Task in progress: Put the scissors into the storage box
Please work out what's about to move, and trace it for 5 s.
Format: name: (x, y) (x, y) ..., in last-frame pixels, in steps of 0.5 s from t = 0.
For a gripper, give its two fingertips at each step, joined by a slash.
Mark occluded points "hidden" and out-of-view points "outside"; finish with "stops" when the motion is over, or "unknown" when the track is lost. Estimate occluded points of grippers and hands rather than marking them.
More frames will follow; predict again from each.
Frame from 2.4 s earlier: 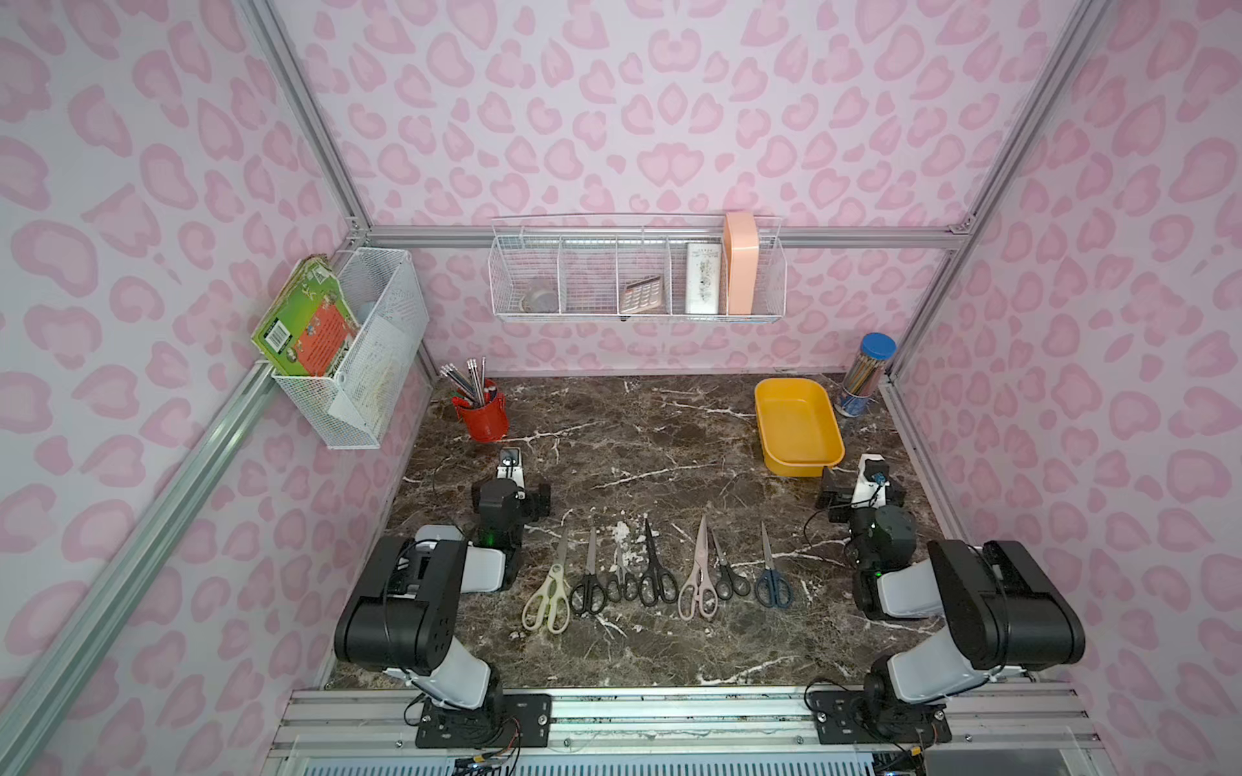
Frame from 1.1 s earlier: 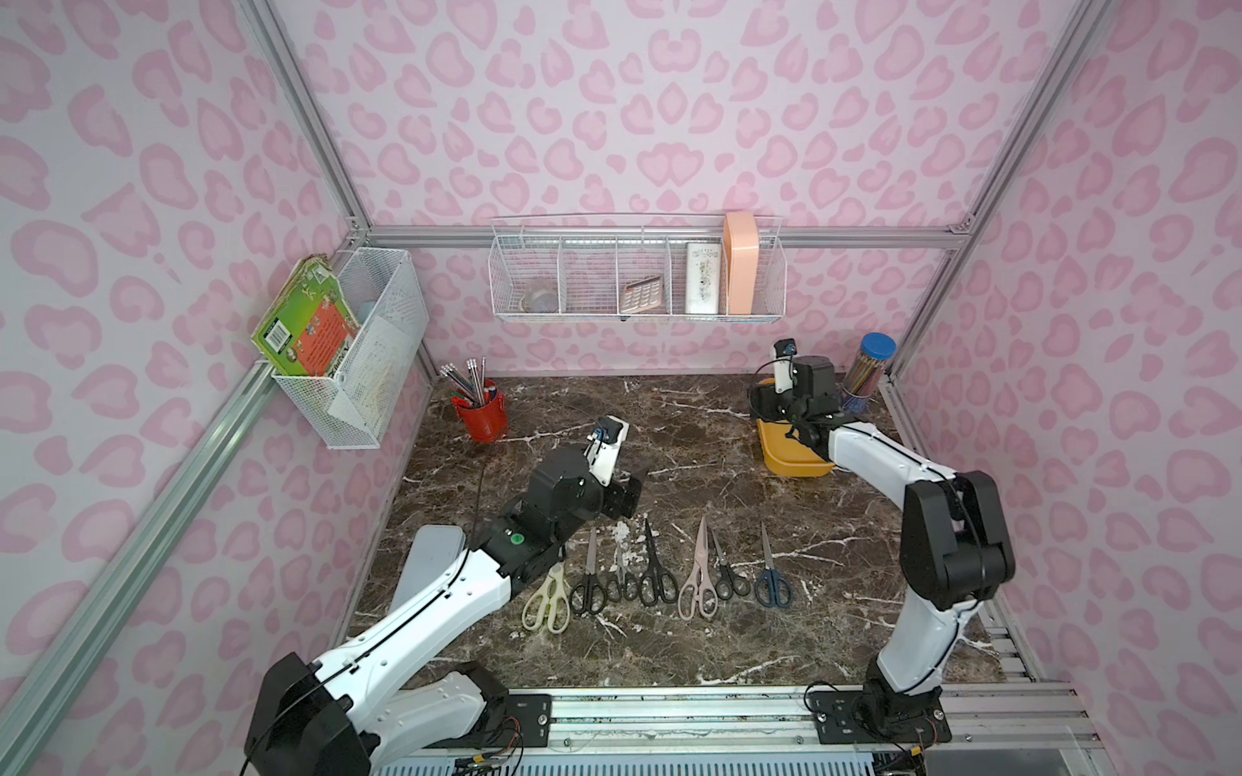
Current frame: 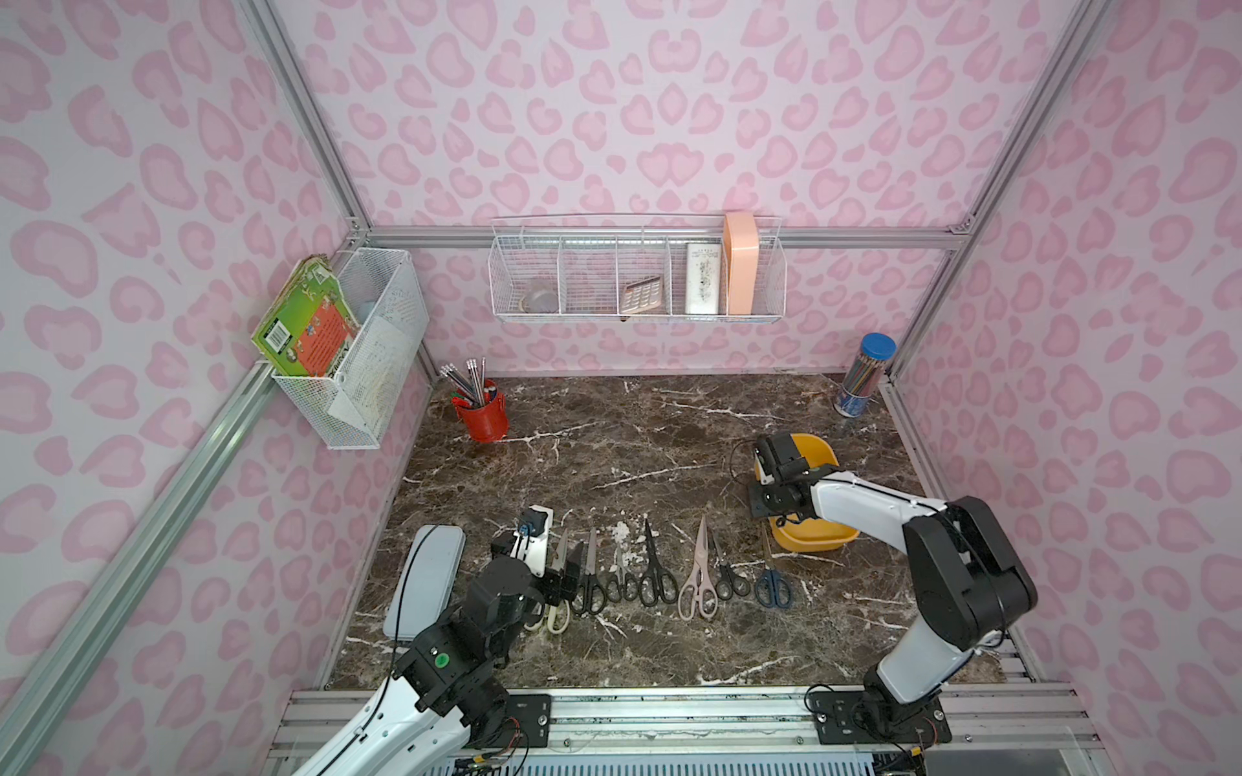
yellow storage box: (807, 493) (815, 503) (814, 499) (815, 499) (815, 499) (815, 499) (815, 499) (815, 499) (812, 499) (794, 495) (763, 489)
blue-handled scissors: (770, 574) (770, 574) (770, 574) (770, 574) hidden hidden hidden (749, 497) (769, 502) (773, 503) (743, 497)
robot's left gripper: (531, 530)/(582, 545) (543, 543)/(591, 564) (556, 548)/(601, 576) (610, 563)/(640, 612) (604, 557)/(636, 606) stops
robot's right gripper: (761, 498)/(765, 498) (767, 506)/(770, 506) (755, 494)/(777, 493) (744, 575)/(767, 574) (765, 583)/(784, 585) (760, 575)/(778, 577) (762, 573)/(771, 574) (738, 532)/(744, 532) (811, 511)/(817, 512) (769, 522)/(774, 521) (742, 511)/(747, 509)

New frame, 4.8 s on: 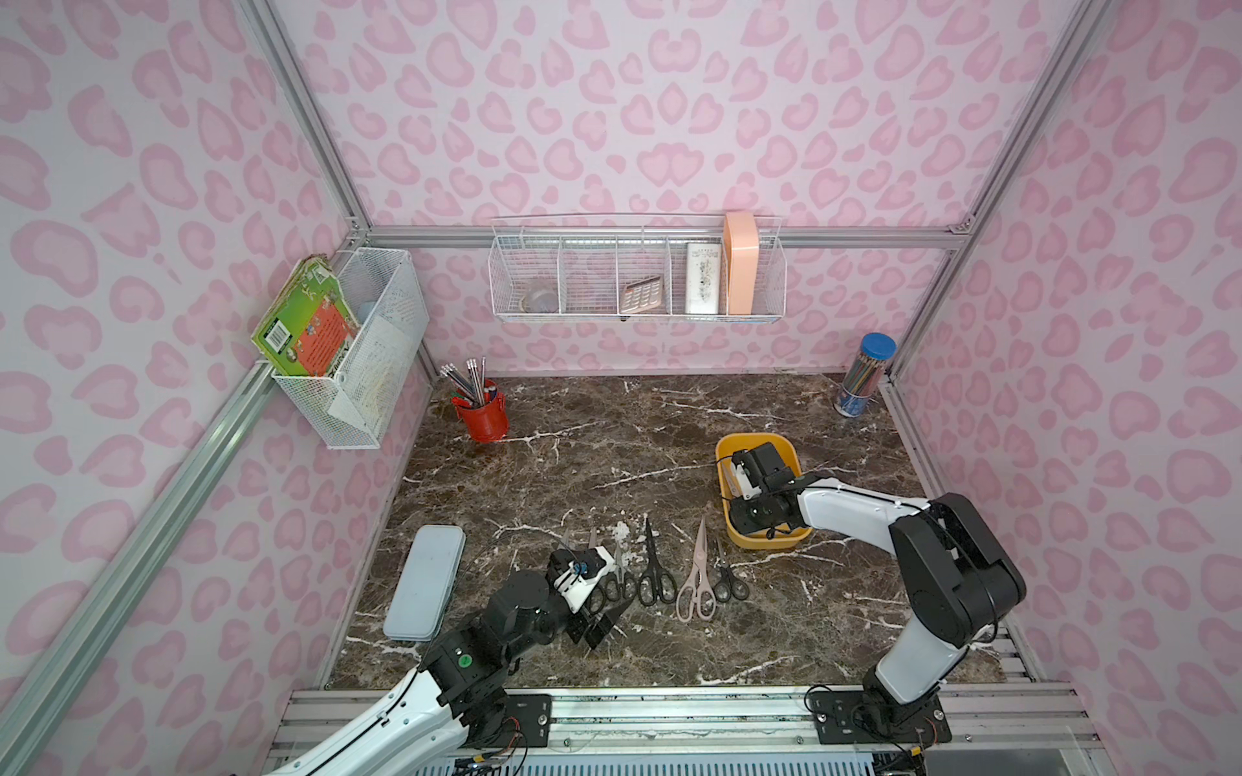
small black-handled scissors: (728, 574) hidden hidden hidden hidden hidden hidden hidden (765, 489) stops
robot's left gripper: (596, 556)/(631, 602) (594, 555)/(629, 600) (593, 554)/(629, 599) (594, 555)/(629, 600) (594, 555)/(629, 601) (594, 555)/(629, 601) (592, 554)/(628, 599) (591, 554)/(627, 599) (578, 546)/(619, 583) (549, 543)/(597, 560) (545, 583)/(591, 597)
robot's right gripper: (741, 515)/(746, 514) (736, 491)/(757, 488) (710, 581)/(724, 574) (720, 585)/(732, 582) (722, 590)/(737, 588) (722, 582)/(728, 581) (713, 571)/(718, 571) (746, 507)/(751, 507) (771, 502)/(777, 501) (742, 483)/(761, 478) (670, 601)/(684, 593)

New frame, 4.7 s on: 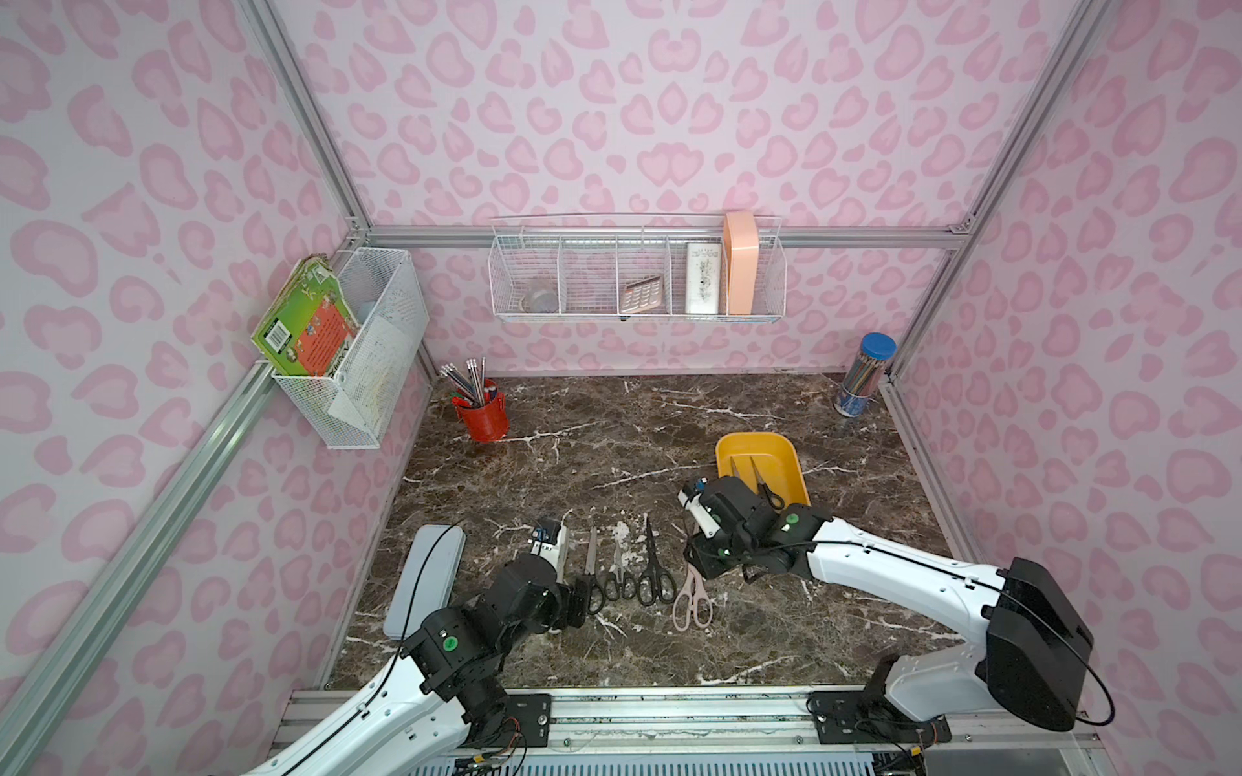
yellow storage box: (763, 489) (763, 489) (763, 489) (763, 489) (763, 489) (763, 489) (762, 489) (747, 485) (741, 485) stops
blue-handled scissors: (743, 497) (743, 497) (743, 497) (743, 497) (743, 497) (743, 497) (742, 496) (727, 493) (720, 493) stops
pink scissors: (693, 584) (693, 584) (693, 584) (696, 581) (725, 499) (762, 478) (744, 491) (726, 493) (722, 493) stops
robot's left gripper: (544, 568)/(592, 581) (543, 583)/(591, 597) (547, 583)/(595, 599) (547, 582)/(595, 599) (556, 565)/(597, 585) (570, 555)/(610, 581) (555, 564)/(597, 587) (549, 571)/(592, 592) (544, 568)/(590, 588) (543, 568)/(591, 587) (559, 553)/(602, 569)
robot's right gripper: (686, 554)/(701, 545) (695, 605)/(709, 600) (703, 609)/(713, 606) (714, 600)/(716, 600) (733, 519)/(735, 518) (780, 494)/(782, 494) (759, 507)/(761, 506) (736, 508)/(738, 507) (733, 505)/(735, 505) (724, 512)/(738, 508) (744, 491)/(765, 484)

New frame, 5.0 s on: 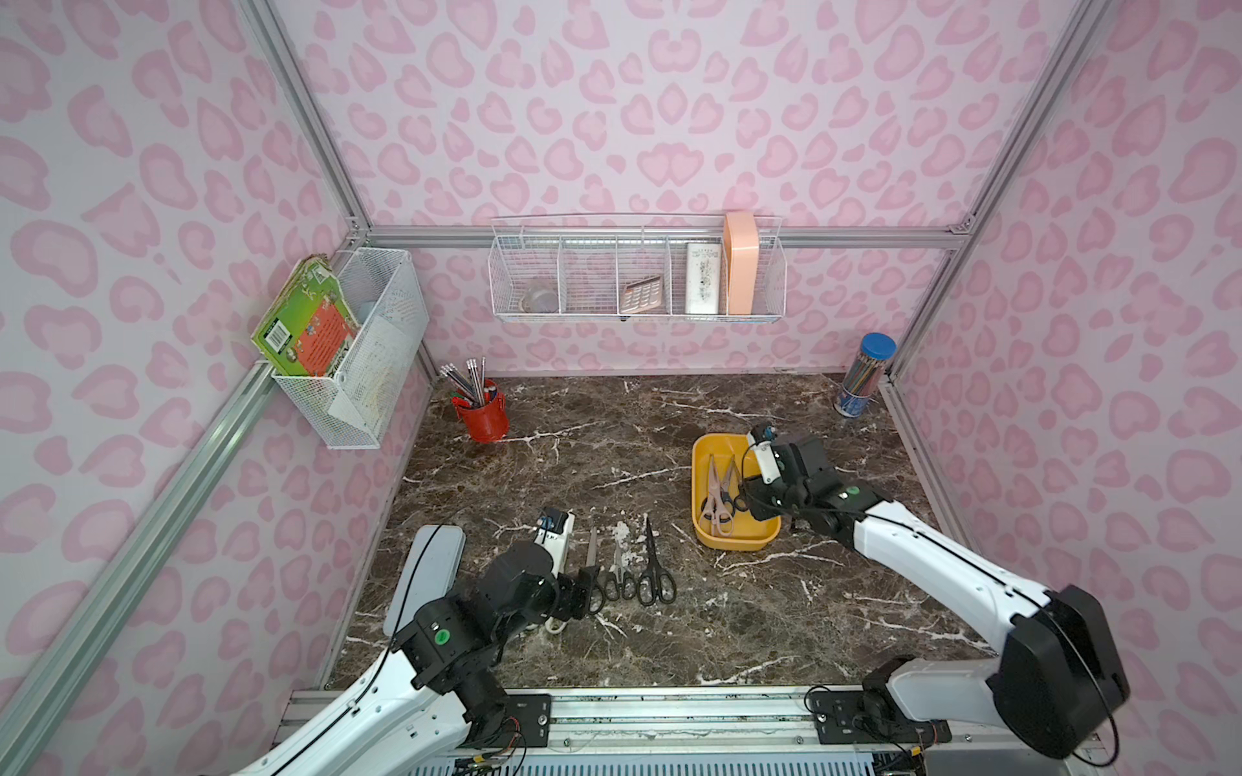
large all-black scissors: (654, 568) (654, 568) (654, 568) (654, 568) (656, 570) (658, 560) hidden (747, 497) stops
robot's left gripper: (555, 554)/(599, 570) (622, 570)/(651, 577) (643, 584)/(675, 590) (646, 590)/(674, 593) (651, 594)/(673, 597) (651, 583)/(662, 585) (678, 522)/(690, 525) (742, 511)/(752, 512) (749, 507)/(759, 507) (746, 508)/(765, 507) (727, 476)/(748, 477)
robot's right gripper: (741, 489)/(762, 482) (742, 544)/(766, 531) (753, 565)/(777, 550) stops

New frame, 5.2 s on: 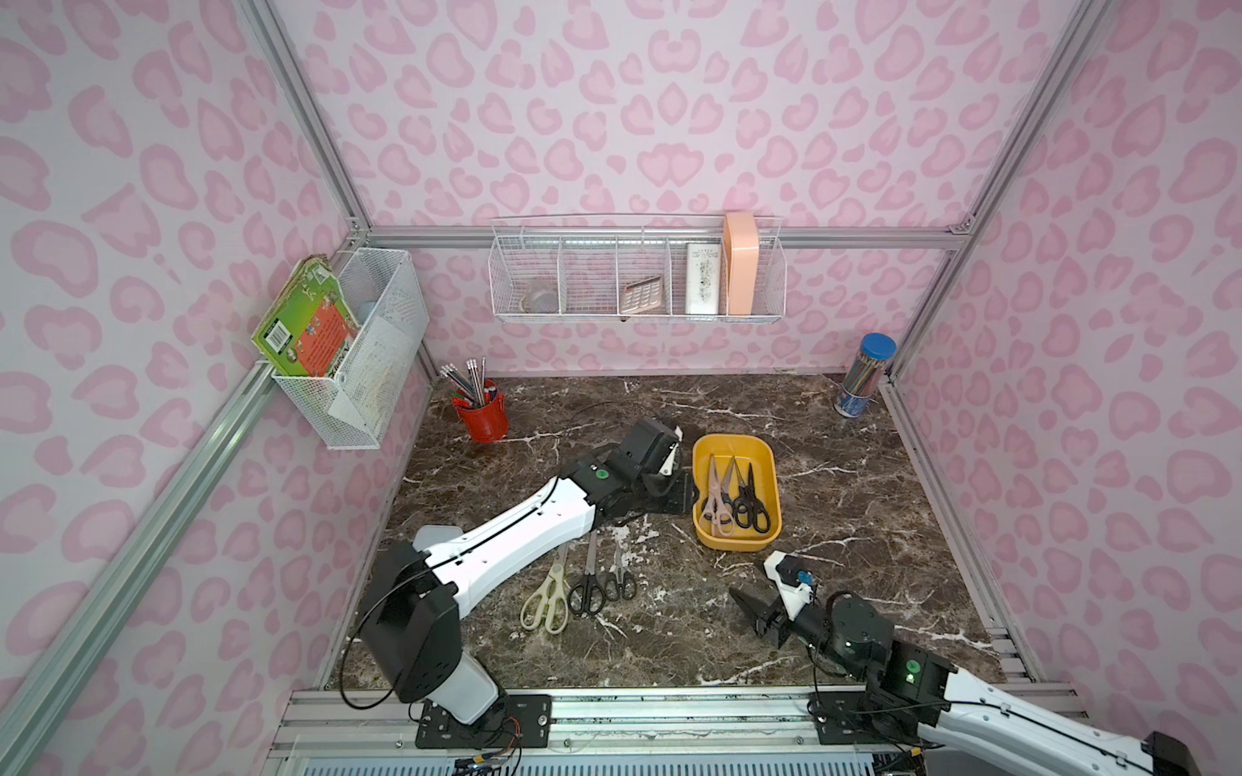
small dark gray scissors: (619, 574) (619, 574) (619, 574) (619, 574) (620, 573) (630, 546) hidden hidden (741, 501) stops
robot's left gripper: (675, 493)/(699, 494) (590, 581)/(614, 580) (603, 576)/(619, 576) (599, 579)/(612, 581) (606, 583)/(611, 584) (615, 556)/(619, 556) (680, 505)/(684, 506) (730, 505)/(734, 505) (735, 494)/(753, 497) (646, 482)/(667, 484) (559, 591)/(581, 590)
robot's right gripper: (730, 590)/(753, 565) (720, 601)/(743, 569) (728, 592)/(753, 563) (732, 589)/(757, 562) (727, 593)/(751, 564) (731, 589)/(757, 562) (746, 568)/(778, 549) (756, 562)/(788, 546) (753, 566)/(784, 548) (734, 583)/(762, 558) (654, 563)/(678, 534)

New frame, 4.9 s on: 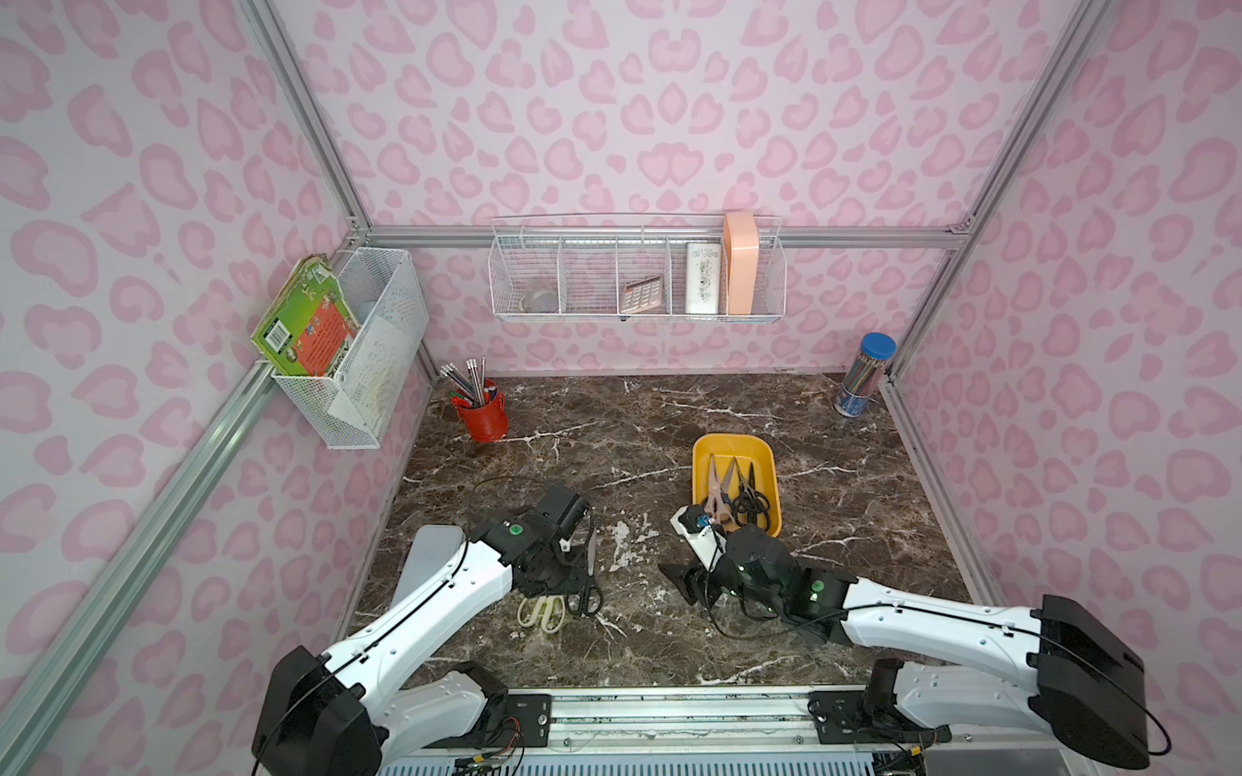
black-handled scissors with silver blades: (586, 584) (586, 584) (586, 584) (586, 584) hidden hidden hidden (734, 501) stops
robot's left gripper: (561, 582)/(583, 581) (564, 599)/(587, 598) (574, 596)/(593, 597) (579, 603)/(593, 603) (580, 599)/(591, 600) (642, 516)/(653, 518) (732, 500)/(742, 502) (733, 510)/(748, 512) (684, 471)/(706, 471) (534, 580)/(559, 577) (530, 603)/(559, 597)
robot's right gripper: (659, 567)/(684, 538) (661, 562)/(684, 534) (669, 565)/(692, 537) (675, 570)/(698, 540) (694, 558)/(721, 529) (788, 488)/(824, 489) (791, 518)/(824, 515) (788, 525)/(820, 515) (759, 535)/(788, 520) (664, 565)/(685, 534) (661, 574)/(681, 541)

